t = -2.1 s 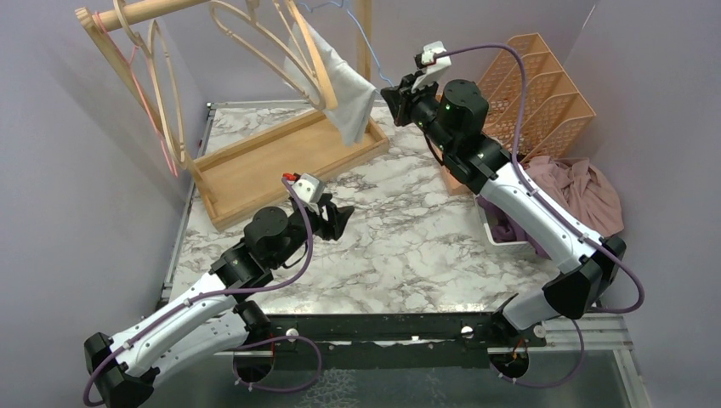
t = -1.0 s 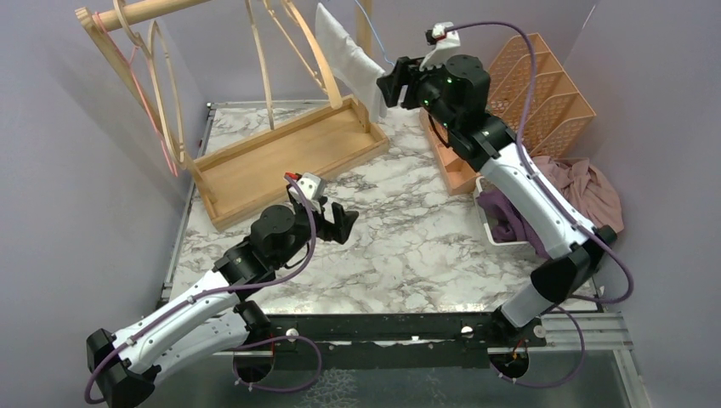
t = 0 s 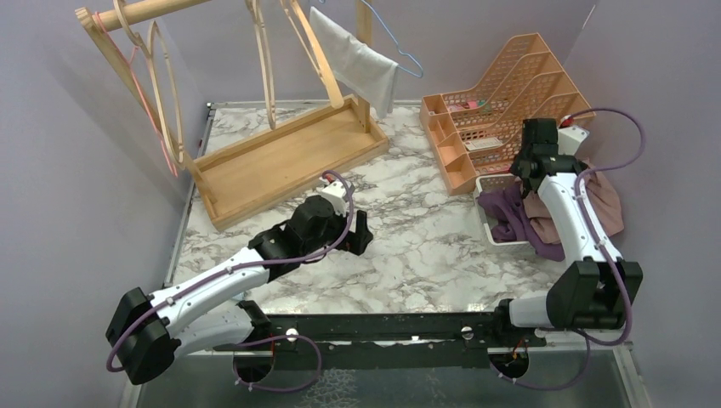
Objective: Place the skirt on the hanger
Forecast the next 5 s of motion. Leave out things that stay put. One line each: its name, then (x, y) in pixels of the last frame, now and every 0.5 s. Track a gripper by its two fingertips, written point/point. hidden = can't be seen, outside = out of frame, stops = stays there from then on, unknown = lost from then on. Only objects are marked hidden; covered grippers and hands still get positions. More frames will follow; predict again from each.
pink skirt: (575, 196) (576, 196) (543, 129) (466, 175) (383, 239) (383, 239) (383, 239) (383, 239) (383, 239) (382, 239) (373, 240)
robot's left gripper: (344, 224)/(372, 236) (356, 213)/(384, 224) (351, 199)/(380, 208) (330, 191)/(361, 194) (318, 202)/(349, 202) (342, 219)/(362, 221) (348, 234)/(357, 235) (356, 212)/(366, 214) (364, 210)/(370, 212) (369, 209)/(369, 209) (351, 195)/(351, 195)
robot's right gripper: (529, 174)/(560, 194) (556, 172)/(557, 173) (565, 81)/(566, 82) (481, 123)/(481, 122) (389, 261)/(396, 260) (394, 213)/(418, 214) (396, 231)/(416, 232) (388, 217)/(390, 217) (381, 208)/(384, 207) (394, 233)/(415, 232) (408, 261)/(416, 261)

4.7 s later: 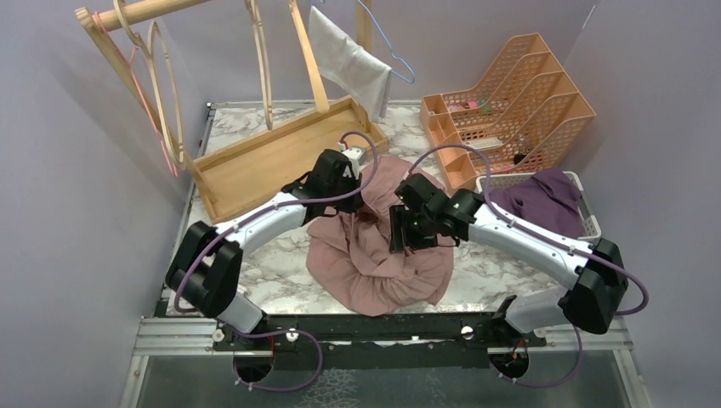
pink skirt: (381, 239) (370, 240) (367, 237) (365, 234) (349, 257) (359, 260) stops
wooden hanger: (158, 85) (158, 85) (158, 85) (158, 85) (158, 85) (158, 85) (158, 85) (158, 85) (158, 85) (163, 82) (181, 75)
robot's left gripper: (363, 203)/(363, 203) (346, 196)/(346, 196) (342, 195)/(342, 195) (318, 167)/(318, 167) (310, 213)/(310, 213) (310, 217)/(323, 217) (265, 136)/(292, 139) (200, 64)/(244, 61) (144, 82)/(180, 74) (153, 99)/(167, 95) (175, 89)/(176, 89)
robot's right gripper: (392, 247)/(412, 246) (405, 259)/(416, 259) (403, 257)/(404, 257) (427, 186)/(427, 186) (410, 220)/(411, 220) (393, 231)/(408, 227) (388, 206)/(405, 202) (383, 205)/(400, 201) (377, 202)/(394, 199) stops

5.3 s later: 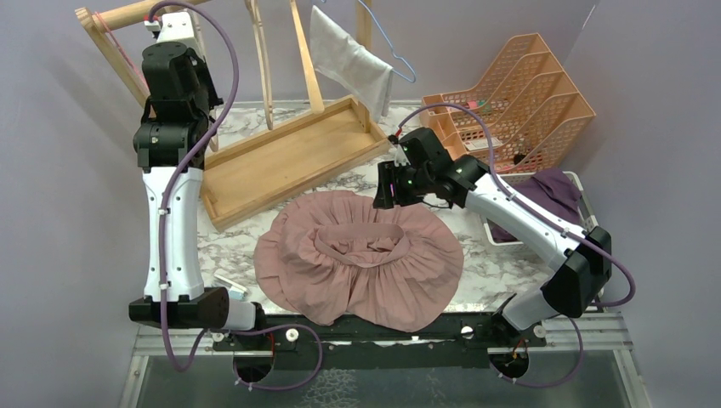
wooden hanger: (197, 70) (203, 70) (208, 74) (222, 80) (209, 87) (263, 104) (352, 143) (362, 169) (375, 190) (388, 202) (403, 211)
robot's left gripper: (198, 81)/(198, 81) (204, 78)/(204, 78) (204, 96)/(204, 96) (219, 114)/(219, 114) (202, 135)/(202, 135) (234, 149)/(235, 149) (311, 166)/(311, 166) (333, 181)/(333, 181) (336, 198)/(336, 199) (336, 205)/(336, 205) (320, 188)/(334, 207)
robot's right gripper: (375, 205)/(391, 202) (377, 202)/(393, 200) (379, 200)/(396, 196) (395, 172)/(411, 164) (398, 152)/(413, 142) (390, 134)/(405, 119) (402, 152)/(409, 116) (379, 170)/(392, 135) (373, 189)/(373, 175) (373, 191)/(373, 190) (388, 204)/(388, 203)

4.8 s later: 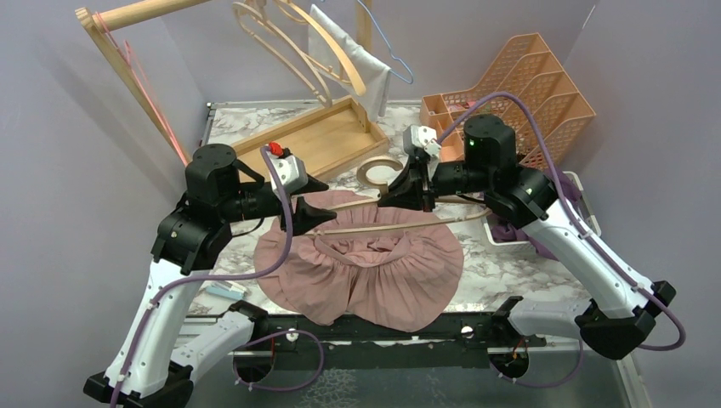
pink skirt: (359, 260) (359, 260) (359, 260) (359, 260) (360, 260) (361, 261) (361, 262) (357, 262) (352, 264) (347, 266) (342, 258)
wooden hanger: (394, 207) (410, 218) (416, 230) (413, 234) (406, 234) (392, 232) (378, 232) (372, 232) (369, 230) (366, 229) (361, 197)
robot's left gripper: (331, 190)/(337, 213) (312, 203)/(329, 211) (316, 232)/(322, 233) (321, 237)/(322, 237) (330, 230)/(330, 230) (344, 219)/(344, 219) (346, 219)/(351, 220) (321, 186)/(339, 212) (343, 217)/(345, 229) (347, 231)/(347, 232) (341, 203)/(341, 204)
robot's right gripper: (378, 200)/(378, 198) (399, 208)/(399, 206) (401, 221)/(401, 219) (398, 227)/(398, 225) (392, 225)/(392, 223) (378, 220)/(379, 219) (363, 222)/(363, 221) (359, 219)/(360, 218) (358, 225)/(358, 223) (357, 228)/(358, 221) (388, 202)/(397, 190)

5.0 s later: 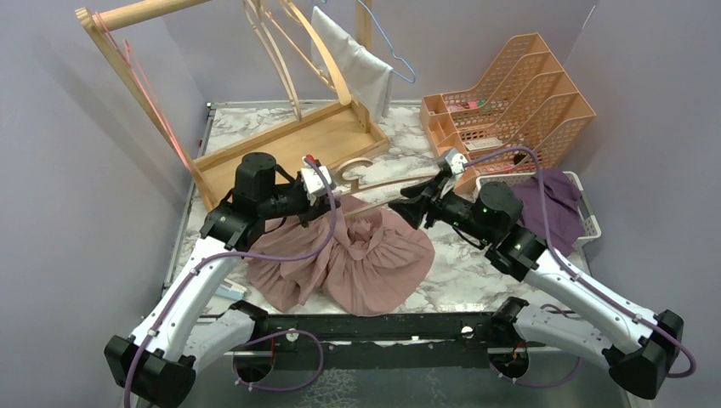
pink skirt: (341, 257) (336, 254) (332, 252) (331, 249) (340, 235) (347, 234) (349, 236) (345, 235) (349, 235) (358, 237) (366, 237)
wooden hanger: (360, 195) (354, 186) (348, 187) (345, 193) (348, 197) (352, 190) (356, 194) (358, 197) (362, 199) (366, 202) (370, 205)
robot's left gripper: (340, 201)/(341, 203) (338, 195)/(339, 196) (335, 192)/(335, 193) (328, 204)/(329, 205) (325, 207)/(325, 208) (328, 204)/(329, 205) (336, 213)/(336, 214) (337, 215)/(337, 216) (342, 211)/(343, 212) (344, 216)/(345, 217) (347, 217)/(348, 219)
robot's right gripper: (389, 202)/(399, 190) (381, 217)/(395, 217) (379, 223)/(386, 225) (410, 207)/(410, 207) (441, 173)/(441, 173) (438, 171)/(438, 171) (439, 174)/(439, 174) (431, 168)/(431, 168) (412, 187)/(413, 187) (388, 195)/(393, 191) (377, 196)/(379, 178)

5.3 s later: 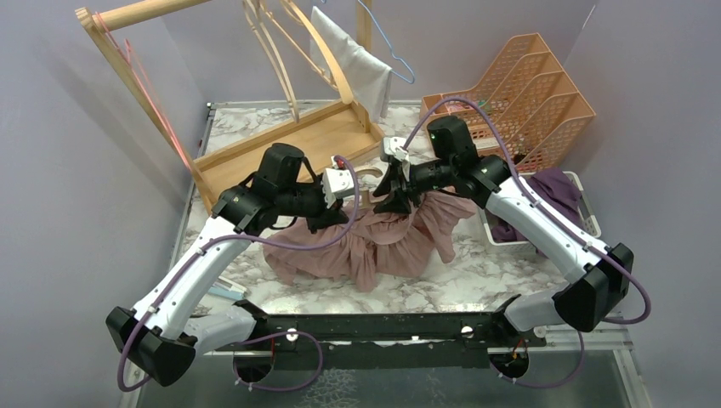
pink skirt: (368, 237) (375, 240) (379, 243) (372, 247) (368, 244) (325, 234) (284, 218) (248, 152) (234, 111) (221, 96) (209, 110)
wooden hanger: (373, 206) (386, 213) (389, 211) (382, 216) (372, 212) (322, 195) (262, 180) (222, 102) (207, 62) (188, 54) (171, 65)
robot's left gripper: (349, 217)/(350, 219) (339, 212)/(342, 219) (320, 192)/(336, 224) (335, 214)/(343, 238) (335, 231)/(335, 233) (297, 216)/(299, 216) (261, 209)/(263, 209) (241, 142)/(242, 141) (233, 96)/(234, 95) (206, 77)/(208, 76) (195, 84)/(196, 83)
robot's right gripper: (373, 210)/(372, 197) (387, 212)/(386, 210) (387, 209)/(387, 207) (384, 217)/(383, 216) (378, 218)/(374, 205) (373, 188)/(378, 169) (378, 163)/(388, 145) (379, 164)/(390, 148) (383, 178)/(392, 163) (380, 184)/(389, 170) (379, 184)/(388, 171)

